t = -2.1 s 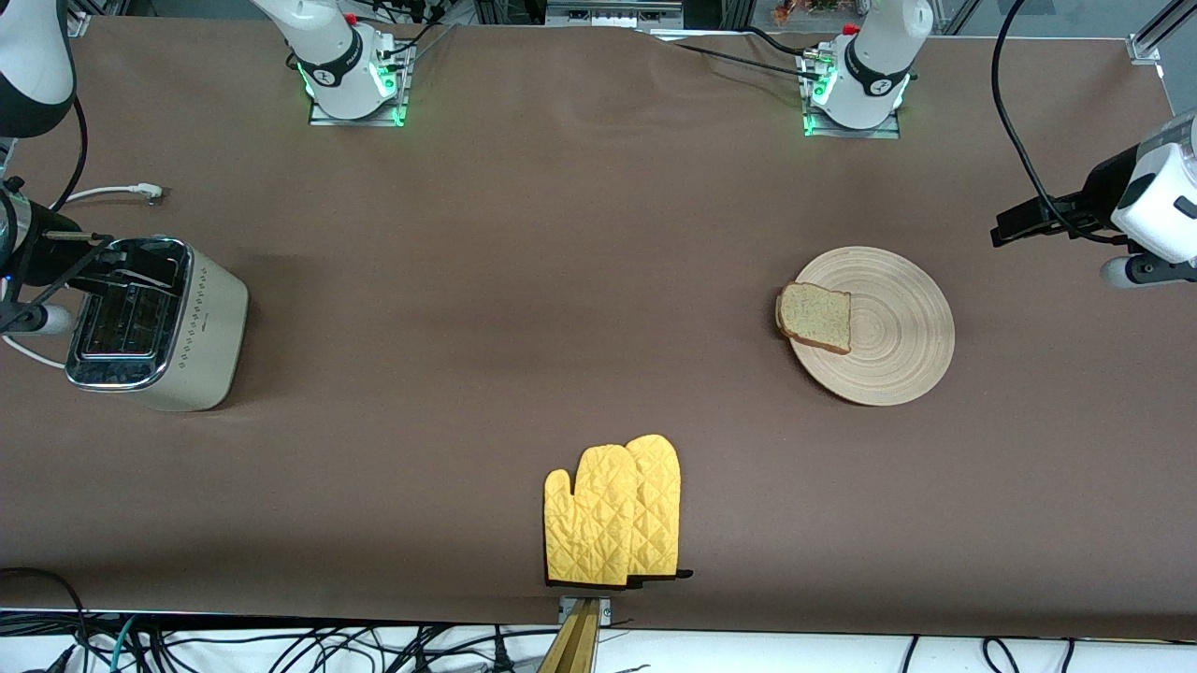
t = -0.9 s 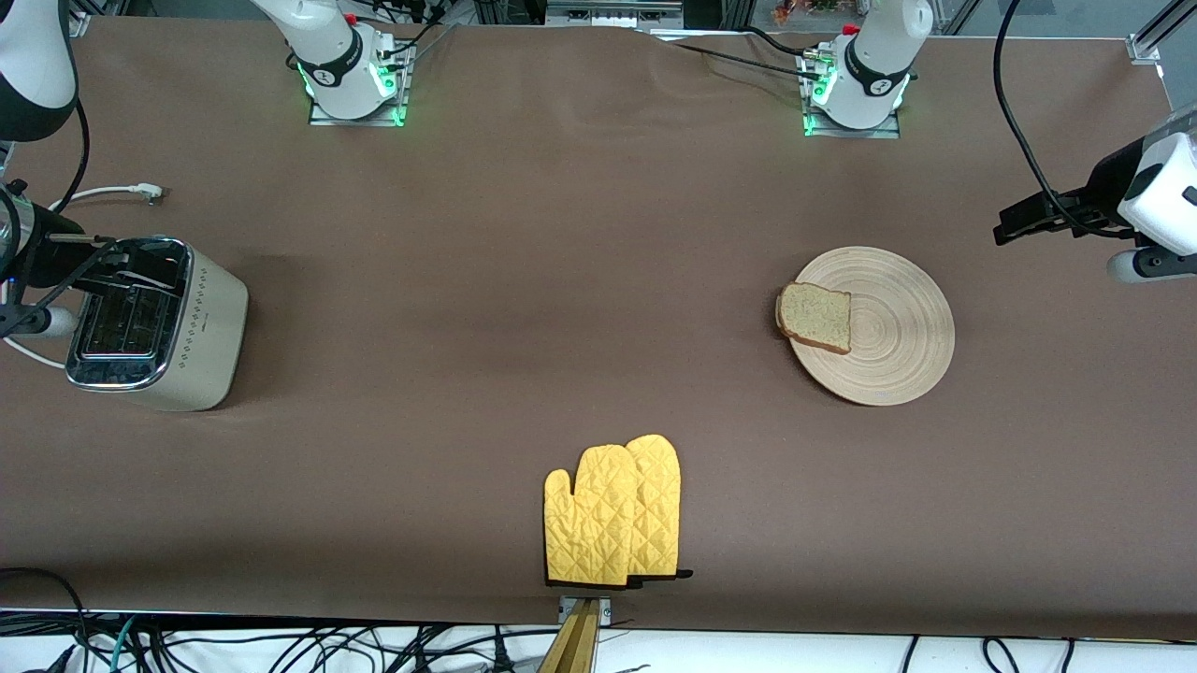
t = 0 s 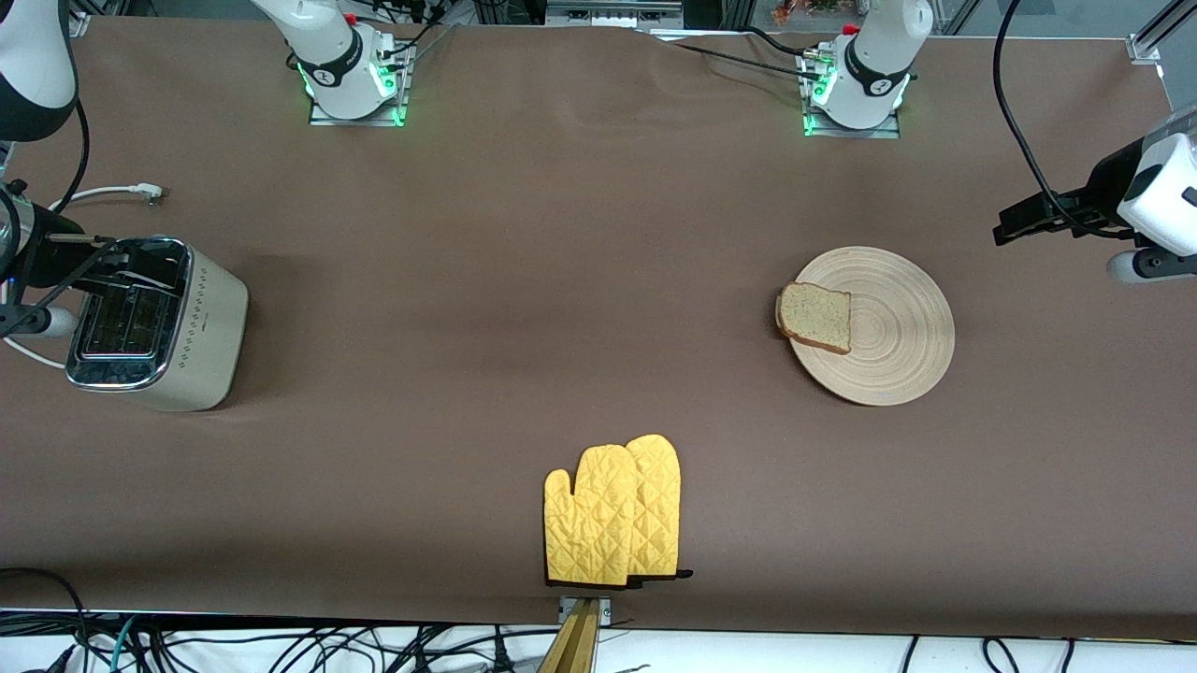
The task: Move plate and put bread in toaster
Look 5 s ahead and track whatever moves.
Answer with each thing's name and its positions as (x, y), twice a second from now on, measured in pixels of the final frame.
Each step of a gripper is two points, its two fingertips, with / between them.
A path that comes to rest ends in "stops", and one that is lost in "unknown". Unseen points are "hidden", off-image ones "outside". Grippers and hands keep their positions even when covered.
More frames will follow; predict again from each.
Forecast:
robot's left gripper: (998, 236)/(1068, 228) (987, 240)/(1056, 229) (986, 240)/(1056, 229) (985, 240)/(1055, 230) (983, 243)/(1052, 232) (981, 245)/(1050, 234) (981, 253)/(1048, 242) (980, 254)/(1048, 243) (968, 292)/(1030, 279) (989, 306)/(1047, 299) (1003, 312)/(1047, 318)

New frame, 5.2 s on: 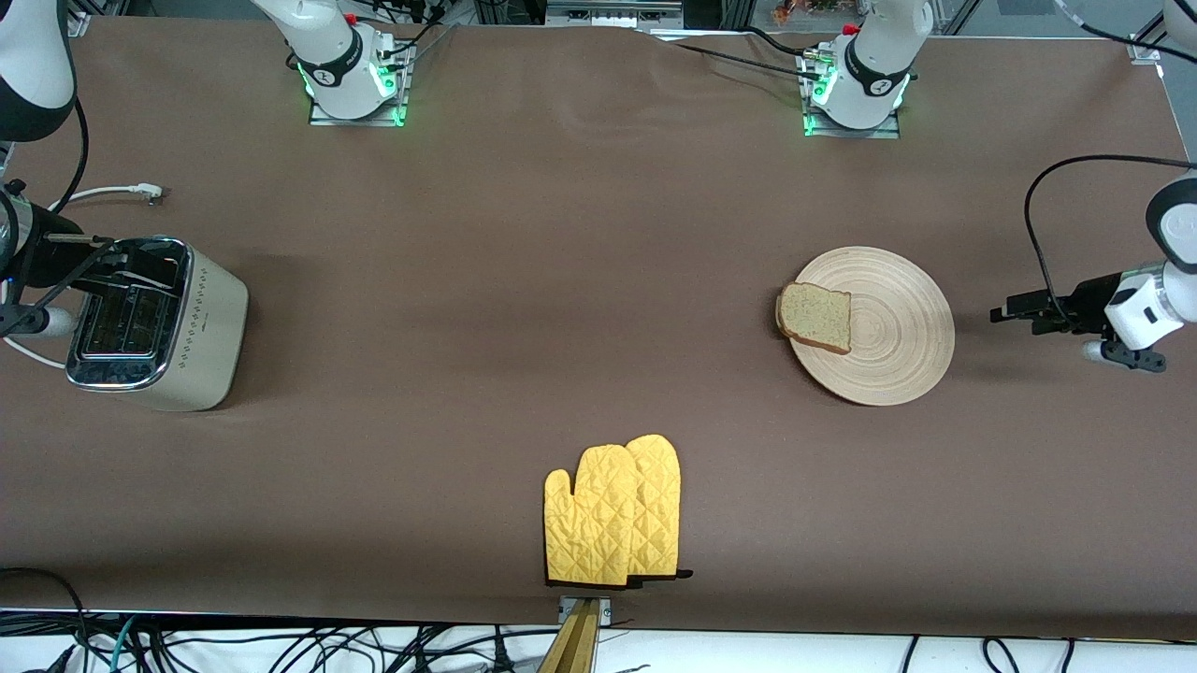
round wooden plate: (870, 325) (870, 325) (870, 325) (870, 325) (870, 325) (868, 326) (866, 328) (852, 335) (818, 339) (757, 333) (691, 339)
slice of bread: (816, 316) (816, 316) (816, 316) (816, 316) (816, 316) (813, 318) (810, 322) (794, 331) (760, 335) (702, 326) (637, 332)
robot's left gripper: (992, 318)/(1031, 329) (958, 323)/(981, 338) (945, 319)/(960, 333) (934, 318)/(947, 330) (921, 318)/(930, 326) (918, 319)/(920, 320) (918, 318)/(919, 320) (906, 324)/(907, 326) (868, 327)/(868, 328) (818, 324)/(817, 326) (751, 329)/(751, 330)

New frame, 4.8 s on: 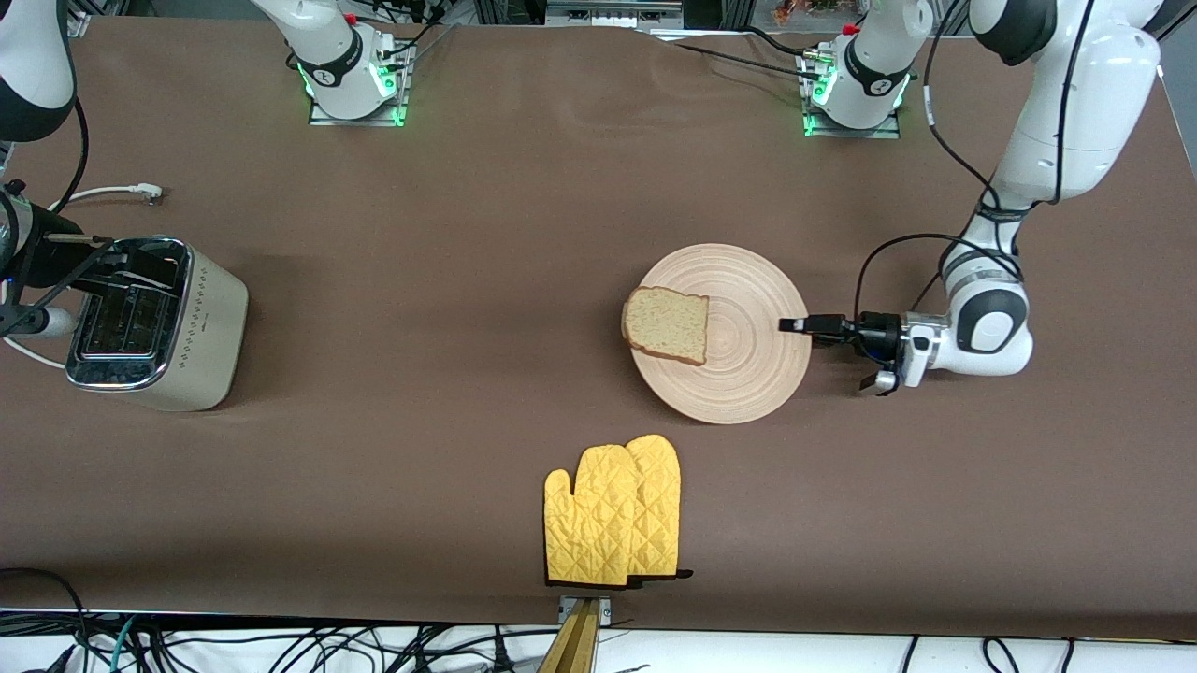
round wooden plate: (720, 333) (664, 344) (630, 346) (596, 347) (592, 349) (599, 351) (606, 353) stops
slice of bread: (666, 325) (609, 339) (578, 343) (547, 348) (544, 351) (551, 352) (557, 353) stops
robot's left gripper: (779, 324)/(778, 326) (717, 332)/(718, 333) (649, 331)/(650, 331) (643, 329)/(643, 330) (665, 336)/(667, 336) (663, 333)/(664, 334) (665, 336)/(667, 337) (664, 337)/(666, 337) (659, 332)/(671, 338) (686, 341)/(703, 349) (791, 332)/(815, 338)
robot's right gripper: (109, 290)/(179, 291) (109, 290)/(178, 291) (108, 290)/(178, 291) (109, 290)/(178, 291) (109, 290)/(179, 291) (110, 290)/(179, 291) (110, 290)/(179, 291) (109, 290)/(179, 291) (109, 290)/(178, 291) (118, 294)/(186, 296) (135, 298)/(203, 298)

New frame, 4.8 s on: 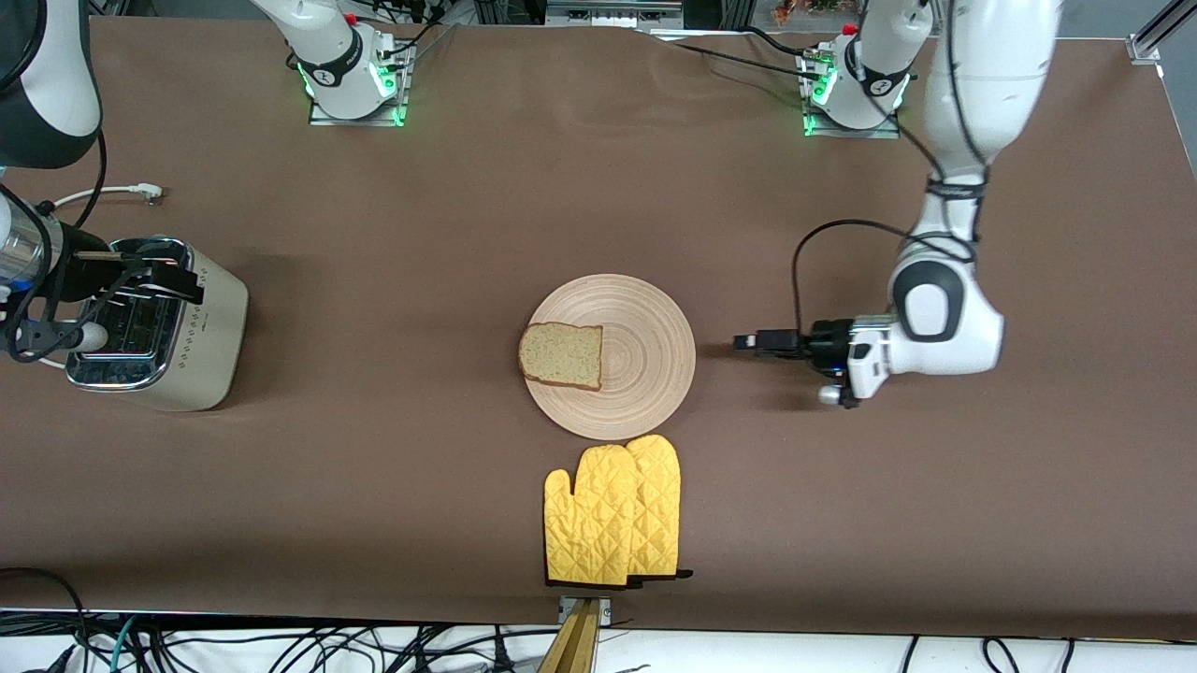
robot's left gripper: (731, 343)/(750, 350) (834, 307)/(866, 313) (905, 251)/(961, 257) (920, 241)/(983, 242) (928, 239)/(992, 240) (927, 236)/(991, 237) (925, 234)/(989, 235) (889, 201)/(955, 208) (876, 195)/(943, 204) stops
robot's right gripper: (131, 298)/(198, 298) (151, 301)/(217, 300) (289, 336)/(346, 343) (387, 378)/(439, 386) (453, 379)/(503, 386) (482, 371)/(530, 377) (496, 364)/(543, 369) (516, 356)/(544, 358) (534, 349)/(538, 349) stops

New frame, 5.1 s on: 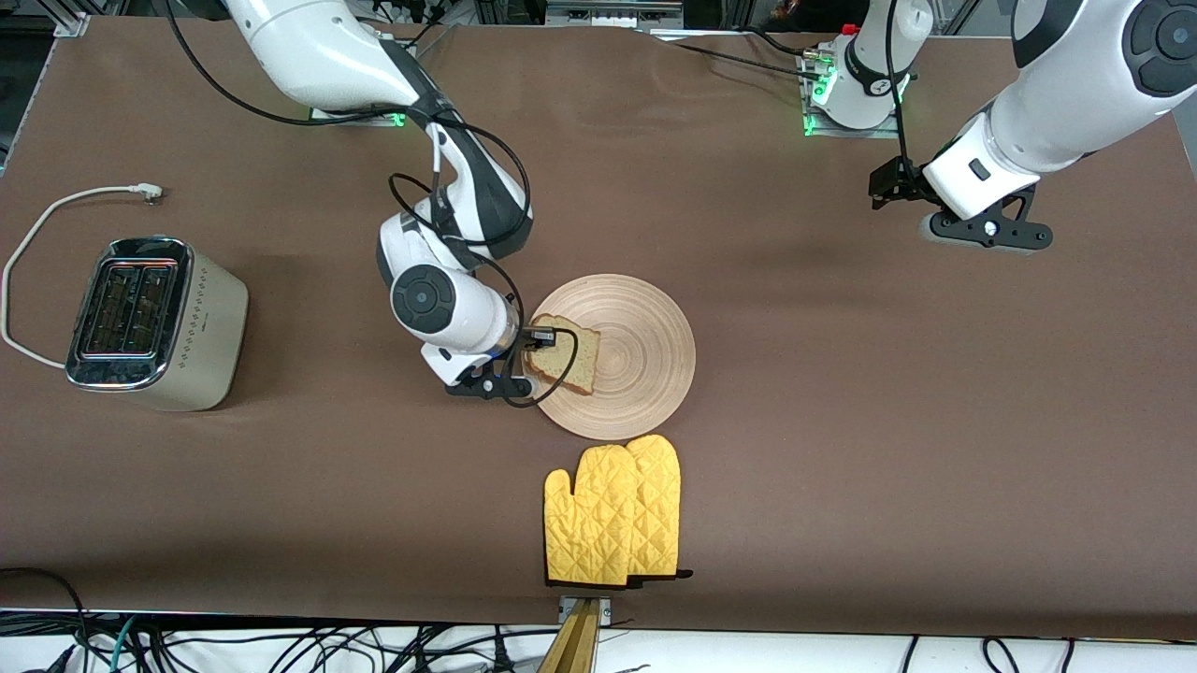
slice of bread: (559, 353) (532, 349) (491, 337) (458, 320) (400, 291) (340, 273) (261, 271) (233, 269) (210, 267) (190, 267) (181, 268)
robot's left gripper: (877, 202)/(943, 211) (878, 202)/(944, 211) (877, 201)/(944, 211) (876, 201)/(943, 211) (875, 205)/(941, 214) (873, 206)/(939, 216) (872, 207)/(938, 216) (848, 199)/(914, 211) (846, 201)/(911, 213) (847, 202)/(914, 214) (856, 200)/(923, 211)
robot's right gripper: (531, 345)/(533, 345) (504, 339)/(507, 339) (469, 325)/(471, 325) (416, 311)/(419, 310) (354, 281)/(357, 281) (305, 264)/(308, 263) (213, 263)/(217, 263) (189, 263)/(193, 262) (156, 262)/(160, 262) (131, 264)/(135, 263) (130, 267)/(134, 267)

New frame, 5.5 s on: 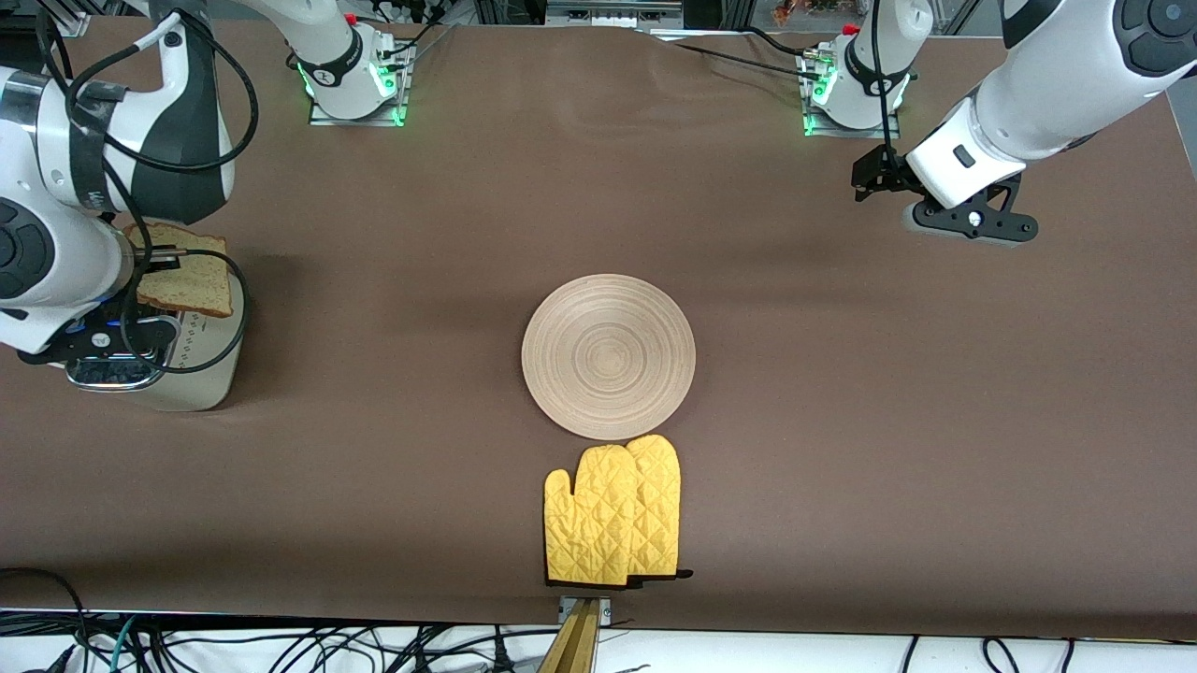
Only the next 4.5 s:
slice of bread: (178, 269) (165, 275) (132, 301) (116, 322) (109, 327) (108, 332) (107, 334) (99, 333) (110, 337) hidden
robot's right gripper: (127, 267)/(131, 267) (114, 268)/(118, 268) (62, 287)/(67, 287) (49, 306)/(54, 306) (43, 309)/(48, 308) (42, 312)/(47, 312) (40, 312)/(44, 312) (27, 306)/(31, 306) (47, 313)/(51, 313) (73, 321)/(77, 321)

